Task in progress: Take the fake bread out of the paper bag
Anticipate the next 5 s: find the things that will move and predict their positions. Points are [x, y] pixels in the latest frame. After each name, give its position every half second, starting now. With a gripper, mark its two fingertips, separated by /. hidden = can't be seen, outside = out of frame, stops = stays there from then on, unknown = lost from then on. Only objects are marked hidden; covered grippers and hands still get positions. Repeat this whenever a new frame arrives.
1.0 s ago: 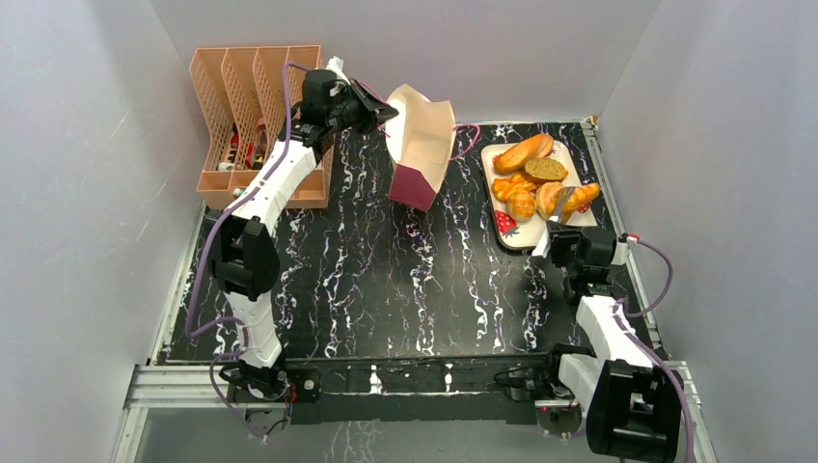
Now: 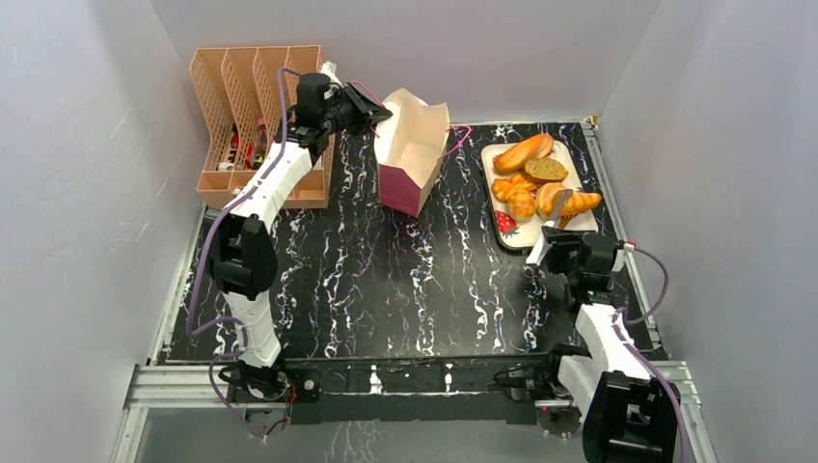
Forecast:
metal tongs: [550, 226] [550, 231] [555, 234] [559, 234] [558, 238] [557, 241] [556, 233] [561, 223] [534, 208] [500, 202] [469, 217]
robot's left gripper: [389, 113]/[390, 113] [386, 120]/[386, 119] [383, 121]/[384, 120] [380, 123]/[381, 122] [378, 120]/[379, 120] [378, 121]/[379, 121] [378, 121]/[378, 121] [378, 121]/[378, 121] [376, 120]/[377, 120] [374, 119]/[374, 119] [371, 124]/[371, 124]
robot's right gripper: [544, 229]/[544, 239] [545, 235]/[545, 246] [550, 237]/[550, 248] [554, 237]/[555, 248] [554, 242]/[554, 250] [549, 242]/[549, 249] [553, 229]/[553, 236] [556, 222]/[556, 229] [556, 212]/[557, 217] [476, 200]/[481, 203] [454, 205]/[459, 207]

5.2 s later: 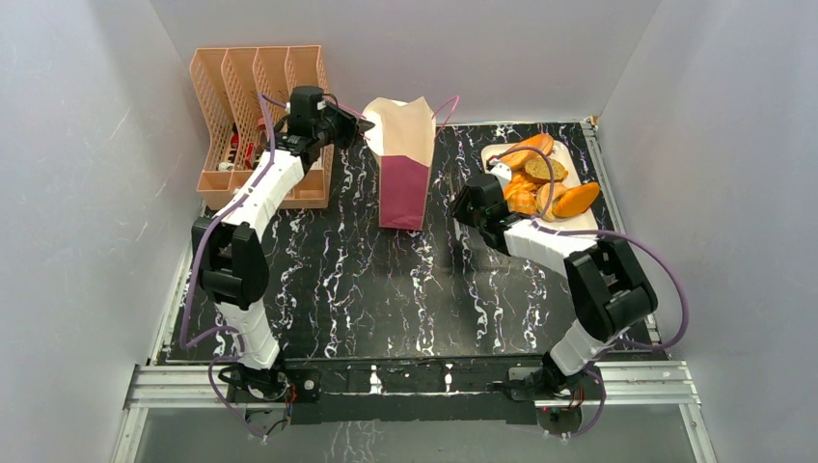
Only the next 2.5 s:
robot's left gripper: [373, 125]/[373, 125] [375, 132]/[375, 131] [375, 145]/[384, 128] [376, 125]/[389, 108] [365, 117]/[382, 101] [295, 129]/[332, 113]
robot's right gripper: [453, 204]/[458, 207] [450, 207]/[455, 209] [449, 211]/[462, 214] [451, 212]/[465, 215] [453, 203]/[471, 207] [467, 173]/[501, 185]

